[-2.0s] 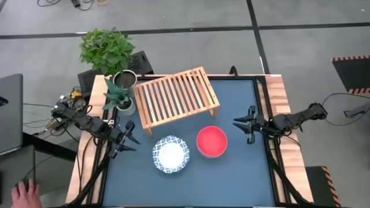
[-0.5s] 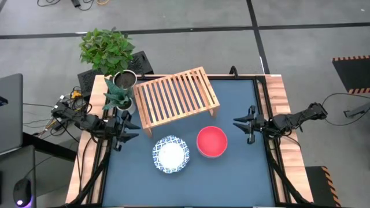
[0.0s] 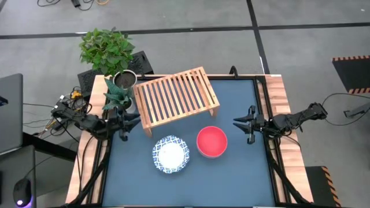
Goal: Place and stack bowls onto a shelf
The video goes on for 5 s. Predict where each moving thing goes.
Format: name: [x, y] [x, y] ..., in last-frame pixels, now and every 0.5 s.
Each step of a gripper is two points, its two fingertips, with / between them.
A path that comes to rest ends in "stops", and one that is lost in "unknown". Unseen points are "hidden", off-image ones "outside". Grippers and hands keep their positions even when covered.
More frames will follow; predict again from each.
robot's left gripper: [140, 115]/[140, 119] [140, 114]/[139, 119] [147, 113]/[146, 121] [162, 148]/[161, 156] [162, 161]/[161, 169] [162, 161]/[160, 169] [161, 169]/[157, 176] [160, 162]/[157, 169] [163, 161]/[160, 168] [164, 160]/[162, 166] [162, 166]/[162, 167]
robot's right gripper: [233, 124]/[234, 119] [233, 123]/[234, 119] [234, 122]/[234, 119] [234, 122]/[234, 119] [238, 120]/[238, 116] [223, 129]/[223, 124] [218, 137]/[218, 132] stops

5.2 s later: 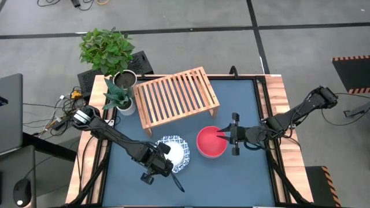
blue patterned paper bowl: [172, 154] [174, 154] [172, 141] [169, 124] [160, 95] [154, 92] [155, 97] stops
robot's left gripper: [162, 167]/[162, 167] [166, 168]/[166, 168] [169, 170]/[169, 170] [160, 138]/[160, 138] [157, 108]/[157, 108] [150, 109]/[150, 109] [153, 113]/[152, 113] [154, 108]/[153, 116] [165, 147]/[161, 156] [171, 165]/[167, 172] [174, 168]/[170, 176]
robot's right gripper: [218, 137]/[218, 132] [218, 136]/[218, 131] [218, 136]/[218, 131] [218, 136]/[218, 131] [217, 134]/[218, 129] [217, 131]/[217, 126] stops

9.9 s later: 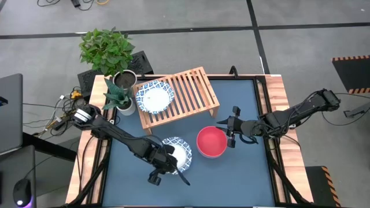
blue patterned paper bowl: [174, 155] [173, 155] [173, 148] [168, 113] [155, 84] [152, 79] [155, 85] [158, 91] stops
robot's left gripper: [168, 171]/[168, 171] [168, 170]/[168, 170] [166, 164]/[166, 164] [166, 128]/[166, 128] [154, 97]/[154, 97] [148, 97]/[148, 97] [155, 99]/[155, 99] [155, 104]/[155, 104] [156, 104]/[156, 104] [158, 106]/[158, 106] [157, 101]/[156, 107]

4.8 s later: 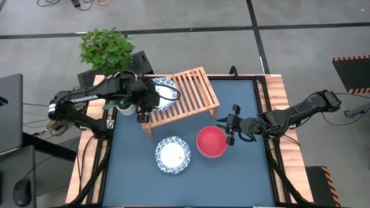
robot's left gripper: [157, 105]/[157, 107] [156, 99]/[156, 106] [156, 124]/[154, 132] [159, 148]/[157, 156] [164, 160]/[162, 168] [168, 166]/[166, 173] [169, 165]/[166, 172] [168, 167]/[167, 170] [168, 167]/[168, 168] [168, 166]/[168, 167] [171, 164]/[171, 165]

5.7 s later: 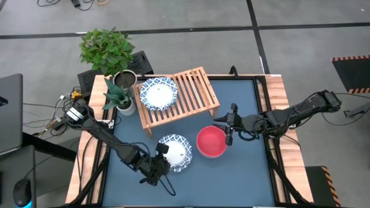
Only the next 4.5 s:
blue patterned paper bowl: [175, 153] [175, 151] [175, 153] [176, 155] [175, 153] [168, 137] [151, 90] [154, 92] stops
robot's left gripper: [170, 164]/[169, 165] [169, 163]/[169, 164] [168, 166]/[168, 167] [169, 168]/[168, 169] [167, 164]/[167, 165] [152, 144]/[152, 145] [147, 110]/[147, 111] stops

